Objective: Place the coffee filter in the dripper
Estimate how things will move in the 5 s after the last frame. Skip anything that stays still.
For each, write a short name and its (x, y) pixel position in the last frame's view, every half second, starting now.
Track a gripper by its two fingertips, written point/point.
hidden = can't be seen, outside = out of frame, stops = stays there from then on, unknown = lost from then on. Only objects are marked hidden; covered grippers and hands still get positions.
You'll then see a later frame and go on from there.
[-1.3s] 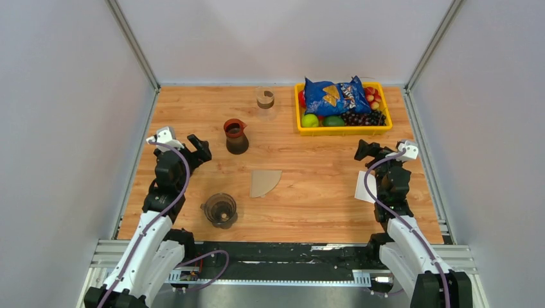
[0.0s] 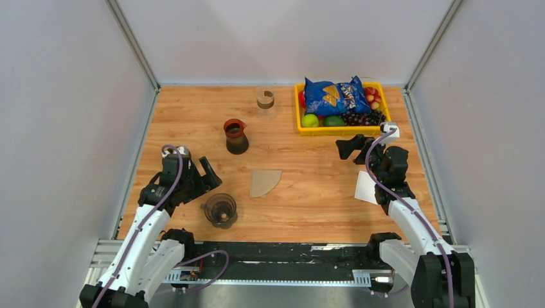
smoky transparent dripper: (221, 210) (222, 211) (224, 211) (226, 212) (227, 212) (227, 210) (227, 189) (230, 147) (231, 108) (231, 109) (232, 116)
robot's left gripper: (200, 192)/(221, 181) (204, 201)/(224, 190) (206, 205)/(226, 195) (211, 210)/(225, 204) (214, 212)/(222, 208) (217, 209)/(217, 209) (214, 193)/(214, 193) (217, 145)/(217, 145) (218, 109)/(218, 109) (219, 112)/(219, 112) (221, 118)/(221, 118)
robot's right gripper: (338, 140)/(358, 141) (338, 140)/(358, 141) (338, 140)/(358, 141) (338, 141)/(358, 142) (338, 141)/(358, 142) (338, 142)/(358, 143) (340, 140)/(360, 142) (342, 141)/(363, 144) (345, 139)/(366, 143) stops

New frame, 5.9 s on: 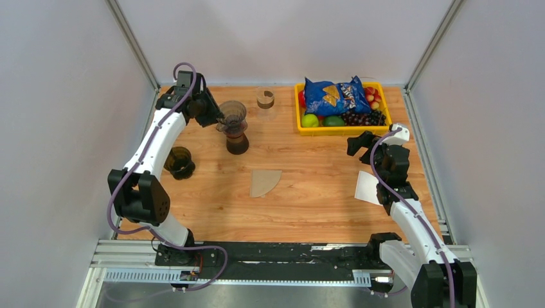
brown paper coffee filter: (265, 182) (265, 182) (265, 182) (265, 182) (265, 182) (265, 182) (265, 182) (266, 181) (267, 179) (268, 175) (268, 170)
robot's left gripper: (216, 121)/(224, 116) (219, 121)/(227, 115) (216, 125)/(228, 116) (196, 121)/(216, 109) (211, 187)/(228, 175) (232, 188)/(248, 178) (244, 184)/(252, 179) (252, 181)/(257, 178) (254, 181)/(259, 178) (255, 181)/(260, 178) (245, 184)/(258, 178)
robot's right gripper: (350, 138)/(371, 144) (350, 138)/(371, 145) (350, 138)/(371, 145) (350, 139)/(372, 144) (337, 145)/(356, 151) (294, 169)/(311, 173) (276, 180)/(290, 185) (269, 176)/(279, 181) (263, 174)/(272, 178) (265, 177)/(266, 177) (266, 167)/(266, 167)

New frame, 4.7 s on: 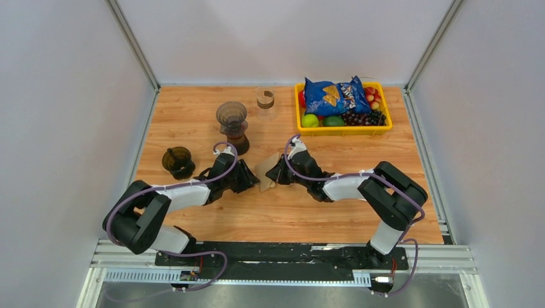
brown paper coffee filter: (269, 173) (268, 168) (269, 181) hidden hidden (276, 186) (276, 186) (273, 186) (269, 187) (269, 182) (269, 180)
robot's left gripper: (253, 184)/(260, 180) (237, 179)/(255, 175) (243, 182)/(259, 184) (260, 189)/(273, 193) (261, 192)/(276, 196) (261, 188)/(277, 191) (259, 189)/(276, 193) (269, 193)/(277, 196) (267, 185)/(269, 186) (259, 181)/(260, 181) (259, 179)/(259, 179)
robot's right gripper: (267, 173)/(267, 173) (271, 169)/(271, 168) (285, 192)/(285, 192) (279, 194)/(279, 194) (280, 193)/(280, 193) stops

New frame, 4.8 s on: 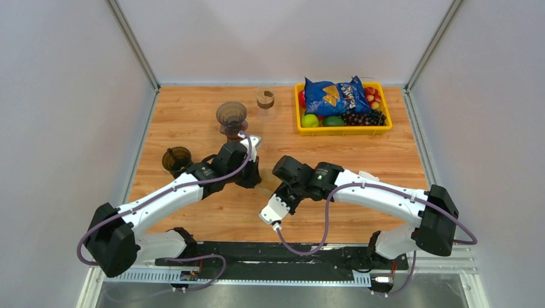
brown paper coffee filter: (269, 180) (269, 180) (270, 180) (267, 182) (266, 181) (262, 171) (261, 144) (248, 112) (236, 104) (235, 109) (235, 110)
robot's left gripper: (259, 179)/(260, 179) (259, 178)/(259, 178) (260, 179)/(260, 179) (261, 181)/(261, 181) (261, 181)/(261, 181) (254, 172)/(254, 172) (253, 146)/(253, 146) (240, 104)/(240, 104) (224, 101)/(224, 101) (227, 112)/(227, 112) (225, 112)/(227, 111)
robot's right gripper: (282, 191)/(282, 191) (287, 188)/(286, 188) (289, 186)/(288, 186) (285, 190)/(283, 188) (284, 193)/(265, 174) (285, 177)/(283, 150) (315, 138)/(343, 133) (333, 144)/(361, 147) stops

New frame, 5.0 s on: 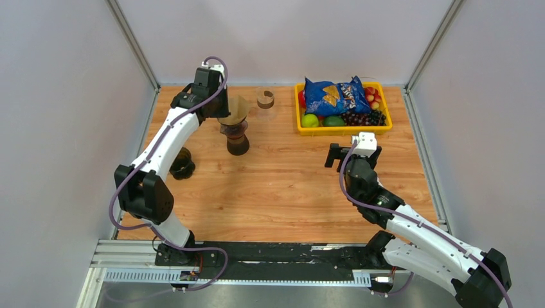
robot's left gripper: (224, 112)/(227, 111) (223, 111)/(229, 111) (219, 111)/(222, 111) (215, 108)/(225, 108) (212, 96)/(226, 95) (231, 91)/(240, 91) (231, 102)/(237, 102) (231, 111)/(236, 111) (231, 115)/(237, 115) (233, 117)/(238, 117) (233, 123)/(238, 123)

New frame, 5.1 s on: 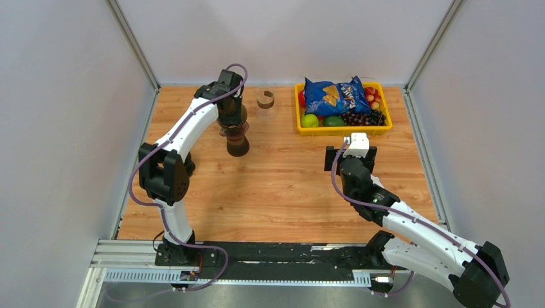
robot's left gripper: (233, 124)/(238, 124) (233, 124)/(238, 124) (231, 121)/(237, 121) (229, 119)/(237, 119) (229, 117)/(238, 118) (228, 116)/(238, 116) (227, 112)/(236, 113) (228, 111)/(236, 111) (230, 122)/(237, 122) (228, 120)/(241, 120) (225, 118)/(242, 118)

